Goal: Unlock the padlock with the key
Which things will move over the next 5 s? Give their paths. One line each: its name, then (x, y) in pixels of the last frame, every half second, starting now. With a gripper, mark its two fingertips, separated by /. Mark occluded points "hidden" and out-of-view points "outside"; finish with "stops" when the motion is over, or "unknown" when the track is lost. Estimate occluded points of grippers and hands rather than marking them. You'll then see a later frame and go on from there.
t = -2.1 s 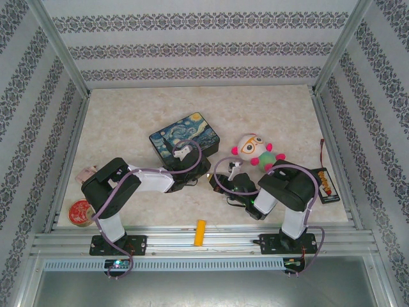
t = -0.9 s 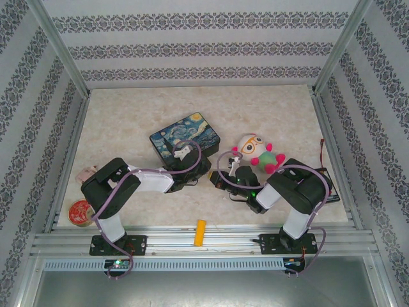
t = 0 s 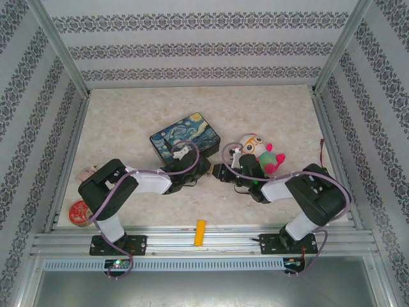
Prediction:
Starry Night tin box: (185, 141) (186, 142) (186, 143) (186, 143) (185, 142) (184, 141) (183, 139) (183, 139) (182, 138) (183, 138) (177, 143)
brass padlock: (205, 167) (205, 168) (204, 168) (204, 168) (204, 168) (202, 163) (201, 161) (202, 160) (202, 158) (201, 160) (187, 168)
small metal key: (208, 175) (208, 176) (208, 177) (208, 177) (208, 176) (207, 172) (207, 170) (207, 168) (208, 166) (206, 169) (191, 177)
robot's left gripper: (204, 167)/(207, 164) (203, 168)/(207, 165) (203, 168)/(207, 165) (203, 168)/(207, 165) (202, 168)/(207, 165) (195, 171)/(204, 165) (199, 167)/(205, 163) (201, 164)/(205, 161) (202, 161)/(204, 160) (199, 164)/(200, 163) (186, 171)/(187, 171)
robot's right gripper: (212, 168)/(214, 169) (220, 166)/(224, 167) (214, 180)/(220, 180) (208, 178)/(212, 179) (206, 176)/(207, 176) (206, 172)/(206, 172) (205, 170)/(205, 170) (204, 169)/(205, 169) (205, 166)/(206, 167) (206, 165)/(209, 166) (199, 181)/(203, 179)

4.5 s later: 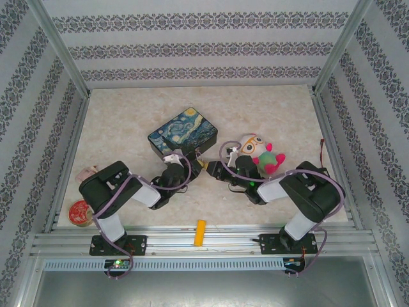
Starry Night tin box: (183, 138) (177, 143) stops
brass padlock: (201, 160) (187, 168) (184, 171) (184, 171) (184, 171) (182, 170) (181, 170) (184, 171) stops
small metal key: (206, 169) (191, 177) (189, 180) hidden hidden hidden hidden (189, 180) stops
robot's left gripper: (199, 163)/(200, 163) (187, 171)/(187, 171) (183, 174)/(184, 174) stops
robot's right gripper: (206, 165)/(209, 166) (199, 181)/(203, 179) (193, 190)/(198, 185) (187, 189)/(193, 181) (182, 184)/(188, 177) (184, 180)/(186, 178) (186, 178)/(186, 178) (195, 167)/(195, 167) (194, 176)/(196, 175) (190, 183)/(195, 179) (187, 183)/(194, 178)

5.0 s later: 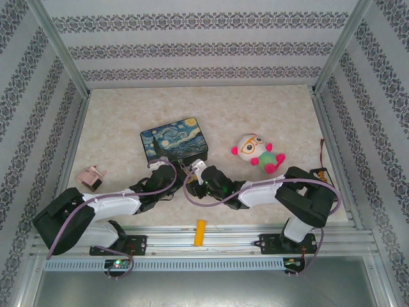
brass padlock: (185, 170) (186, 170) (187, 169) (190, 166) (194, 163) (196, 162) stops
small metal key: (190, 178) (192, 178) (193, 177) (196, 174) (199, 171) stops
robot's left gripper: (186, 175)/(186, 174) (187, 175)/(187, 175) (188, 174)/(189, 174) (188, 177)/(194, 172) (183, 177)/(197, 166) (176, 167)/(191, 157) (164, 163)/(180, 153) (156, 163)/(173, 153) (143, 153)/(164, 145) (141, 159)/(162, 152) (143, 162)/(164, 154)
robot's right gripper: (187, 183)/(193, 178) (188, 181)/(192, 178) (192, 179)/(192, 179) (197, 173)/(197, 173) (197, 172)/(197, 172) (196, 171)/(198, 171) (200, 170)/(204, 171) (205, 165)/(212, 166) (200, 155)/(206, 154) (195, 157)/(201, 157) (194, 158)/(197, 157)

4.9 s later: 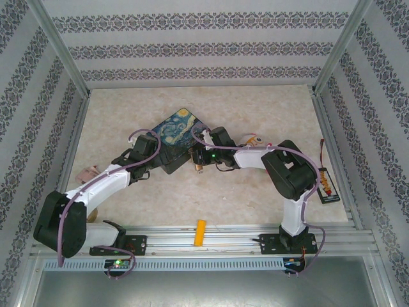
Starry Night tin box: (176, 140) (179, 141) (189, 149) (188, 150) (188, 150) (188, 149) stops
brass padlock: (197, 163) (199, 164) (199, 178) (196, 179) (196, 178) (196, 177) (196, 175) (197, 173) stops
small metal key: (200, 172) (203, 173) (199, 188) (195, 189) (195, 189) (195, 187) (194, 185) (193, 183) (193, 181) stops
robot's left gripper: (143, 161)/(163, 154) (143, 161)/(163, 154) (144, 160)/(165, 153) (148, 164)/(169, 158) (148, 165)/(169, 159) (148, 165)/(168, 158) (148, 164)/(167, 158) (149, 164)/(167, 157) (153, 160)/(175, 155) (158, 165)/(181, 163) (156, 167)/(179, 163)
robot's right gripper: (194, 158)/(198, 157) (198, 159)/(198, 159) (198, 173)/(198, 173) (196, 174)/(196, 174) (198, 173)/(198, 173) (199, 171)/(199, 171) (200, 170)/(200, 170) (201, 168)/(201, 168) stops

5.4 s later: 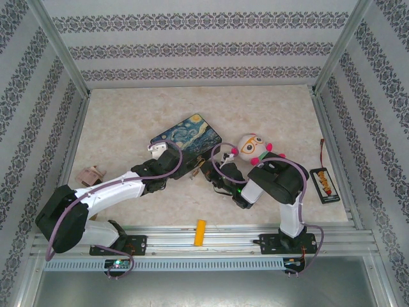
Starry Night tin box: (187, 145) (186, 145) (183, 145) (179, 144) (174, 143) (176, 140) (180, 137) stops
brass padlock: (197, 169) (203, 164) (207, 169) (211, 173) (214, 176) (210, 178) (201, 181) (203, 186) (213, 190) stops
small metal key: (192, 177) (197, 171) (200, 177) (206, 182) (212, 187) (210, 190) (202, 193) (204, 196) (215, 199) stops
robot's left gripper: (156, 167)/(178, 163) (156, 167)/(178, 163) (155, 167)/(173, 162) (142, 163)/(159, 158) (133, 158)/(151, 152) (145, 145)/(159, 140) (150, 140)/(166, 134) (145, 133)/(164, 125) (135, 140)/(155, 131) (123, 148)/(144, 139) (116, 162)/(138, 154)
robot's right gripper: (201, 164)/(201, 164) (208, 159)/(208, 159) (211, 163)/(211, 163) (214, 171)/(214, 171) (214, 167)/(214, 167) (215, 175)/(215, 176) (197, 177)/(198, 177) (204, 179)/(204, 179) (213, 185)/(216, 185) (218, 172)/(228, 172) (253, 157)/(275, 162)

